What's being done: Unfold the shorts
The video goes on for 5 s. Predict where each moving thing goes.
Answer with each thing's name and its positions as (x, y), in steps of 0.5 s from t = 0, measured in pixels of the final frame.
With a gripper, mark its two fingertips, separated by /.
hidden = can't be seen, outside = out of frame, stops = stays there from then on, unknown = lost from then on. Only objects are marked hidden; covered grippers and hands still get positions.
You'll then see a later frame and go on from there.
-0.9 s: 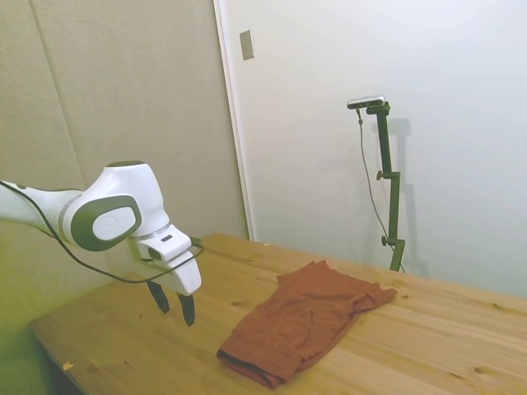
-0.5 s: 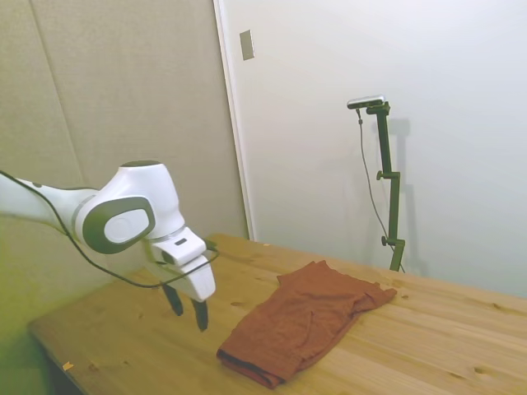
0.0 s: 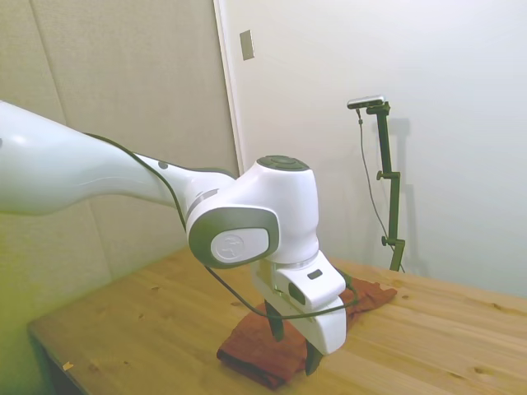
rust-colored shorts: (300, 319) (300, 319) (300, 319) (300, 319) (300, 319) (300, 319) (298, 319) (297, 319) (290, 318) (281, 316) (276, 314)
gripper: (311, 371)/(282, 340) (322, 383)/(295, 346) outside/(293, 359) (303, 386)/(277, 348) (299, 384)/(273, 347) (293, 377)/(277, 354) (287, 370)/(282, 362) (277, 333)/(277, 333) (236, 272)/(236, 272) (203, 270)/(203, 270) (211, 268)/(202, 263)

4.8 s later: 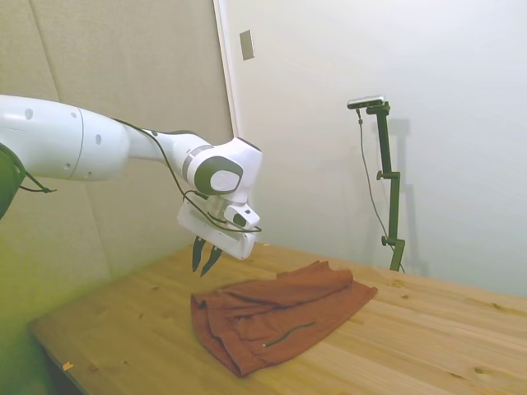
gripper: (202, 272)/(198, 270) (278, 264)/(264, 256) (343, 269)/(326, 255) (347, 278)/(333, 264) (344, 284)/(332, 272) (341, 281)/(336, 276) (334, 276)/(333, 276) (296, 246)/(296, 246) (264, 234)/(264, 234) (258, 245)/(258, 245) (264, 240)/(258, 236)

